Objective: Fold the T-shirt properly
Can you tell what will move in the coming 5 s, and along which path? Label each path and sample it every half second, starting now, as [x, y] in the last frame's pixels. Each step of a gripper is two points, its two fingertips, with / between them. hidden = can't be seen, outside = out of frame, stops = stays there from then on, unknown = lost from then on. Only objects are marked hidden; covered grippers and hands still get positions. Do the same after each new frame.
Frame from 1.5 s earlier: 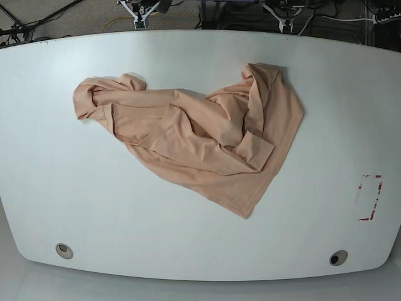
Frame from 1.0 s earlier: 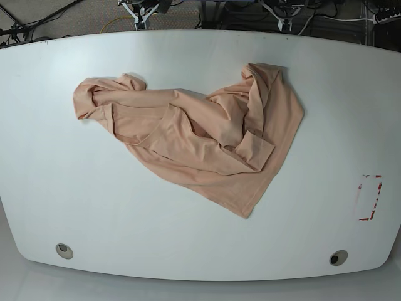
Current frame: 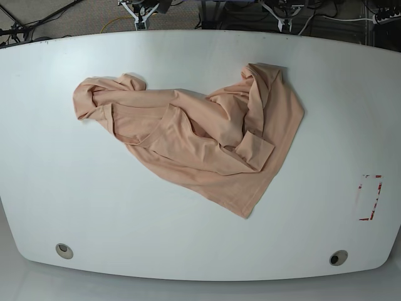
robot's left gripper: [282, 10]/[270, 10] [282, 10]/[270, 10] [282, 10]/[270, 10] [282, 10]/[270, 10] [283, 14]/[271, 14] [283, 14]/[271, 14] [286, 9]/[274, 8] [287, 8]/[274, 7] [286, 15]/[272, 13] [286, 18]/[272, 16] [291, 22]/[276, 19]
robot's right gripper: [156, 12]/[152, 12] [156, 12]/[152, 12] [156, 12]/[152, 12] [156, 12]/[152, 12] [156, 12]/[152, 12] [156, 13]/[152, 13] [152, 5]/[148, 5] [150, 3]/[146, 4] [146, 4]/[142, 4] stops

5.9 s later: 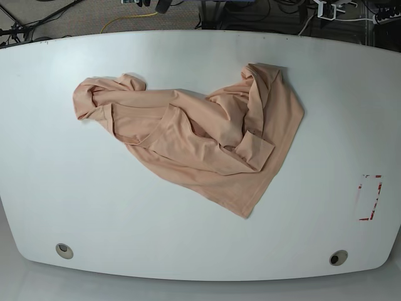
robot's left gripper: [323, 30]/[307, 26] [329, 33]/[312, 30] [327, 41]/[310, 38] [331, 54]/[305, 51] [341, 70]/[314, 67] [342, 80]/[315, 78] [341, 84]/[315, 83] [341, 89]/[316, 88] [347, 88]/[321, 87] [345, 93]/[319, 92] [331, 117]/[306, 116]
robot's right gripper: [145, 5]/[140, 5] [139, 13]/[134, 13] [134, 36]/[129, 37] [137, 77]/[123, 80] [158, 100]/[140, 108] [180, 120]/[162, 132] [174, 124]/[157, 136] [196, 115]/[180, 129] [200, 131]/[184, 144] [199, 136]/[192, 141] [193, 139]/[193, 140]

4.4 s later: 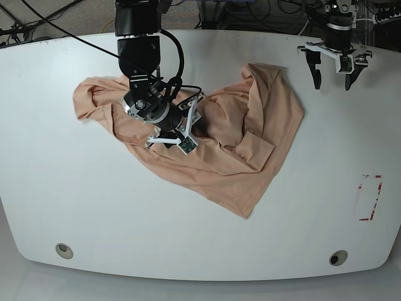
peach T-shirt: [204, 132] [204, 133] [204, 133] [203, 134] [206, 137] [201, 151] [193, 198] [201, 241] [215, 219] [220, 169] [214, 141]
robot's left gripper: [347, 91]/[321, 90] [338, 112]/[314, 112] [315, 116]/[287, 113] [296, 119]/[283, 118] [303, 128]/[302, 128] [321, 171]/[320, 171] [347, 235]/[346, 235] [381, 282]/[377, 283] [386, 236]/[384, 236] [357, 156]/[356, 156] [354, 110]/[353, 110]
robot's right gripper: [202, 133]/[189, 144] [194, 139]/[193, 140] [185, 145]/[184, 146] [178, 146]/[177, 147] [141, 163]/[140, 163] [115, 207]/[114, 207] [74, 262]/[73, 262] outside [38, 279]/[37, 279] [56, 184]/[55, 184] [72, 124]/[72, 124]

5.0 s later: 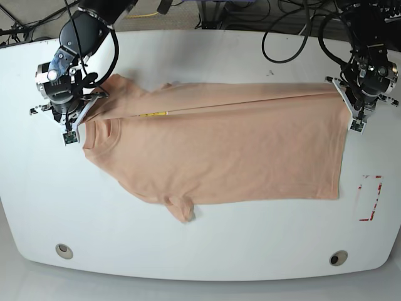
peach T-shirt: [214, 141] [218, 130] [221, 122] stops
robot's left gripper: [354, 110]/[353, 110] [362, 91]/[349, 86] [370, 103]/[348, 96] [377, 138]/[353, 133] [380, 165]/[357, 163] [376, 171]/[353, 169] [372, 161]/[349, 159] [370, 171]/[346, 169] [371, 173]/[346, 177] [373, 171]/[348, 180] [364, 172]/[336, 182]
robot's right gripper: [72, 124]/[72, 124] [97, 84]/[76, 88] [95, 88]/[74, 89] [92, 133]/[73, 132] [103, 171]/[86, 170] [112, 177]/[97, 174] [124, 169]/[114, 168] [132, 157]/[121, 159] [137, 158]/[127, 160] [139, 160]/[138, 160] [135, 160]/[134, 161]

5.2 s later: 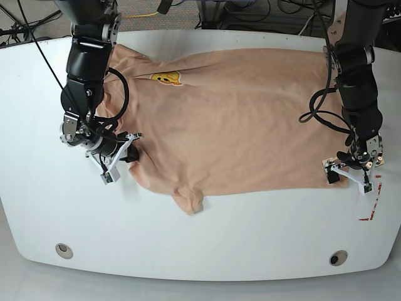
peach T-shirt: [224, 120] [223, 120] [221, 130] [214, 165] [212, 218] [227, 265] [213, 221] [202, 182] [197, 157] [194, 146] [200, 137]
robot's left gripper: [363, 173]/[334, 183] [336, 182]/[332, 183] [344, 197]/[343, 197] [355, 234]/[354, 234] [384, 290]/[383, 290] outside [375, 265]/[374, 265] [354, 182]/[354, 182] [344, 134]/[344, 134] [341, 118]/[341, 117] [341, 97]/[341, 97]
robot's right gripper: [135, 160]/[134, 161] [135, 162]/[134, 162] [117, 182]/[116, 182] [92, 221]/[90, 221] [64, 289]/[62, 290] outside [56, 242]/[55, 242] [73, 167]/[71, 168] [78, 116]/[77, 116] [81, 98]/[79, 98] [89, 94]/[71, 98]

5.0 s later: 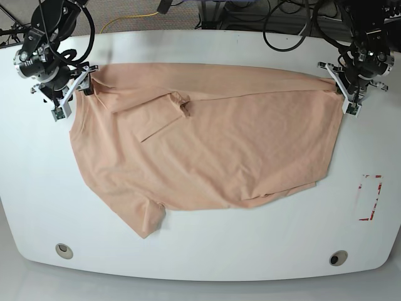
peach T-shirt: [200, 137] [200, 137] [200, 137] [200, 139] [200, 140] [199, 141] [200, 141] [200, 142] [199, 143] [197, 146] [199, 147]
robot's left gripper: [341, 97]/[341, 97] [341, 97]/[341, 96] [343, 107]/[342, 107] [343, 120]/[342, 120] [343, 134]/[342, 134] [344, 138]/[343, 138] [345, 137]/[344, 137] [342, 143]/[341, 143] [333, 149]/[332, 149] [346, 151]/[328, 148] [357, 171]/[337, 164]
robot's right gripper: [89, 94]/[71, 98] [116, 99]/[98, 105] [117, 112]/[95, 121] [129, 105]/[107, 114] [130, 112]/[108, 119] [136, 106]/[116, 113] [130, 107]/[128, 108] [121, 110]/[120, 110] [118, 116]/[118, 116] [106, 114]/[105, 115] [117, 119]/[90, 130]

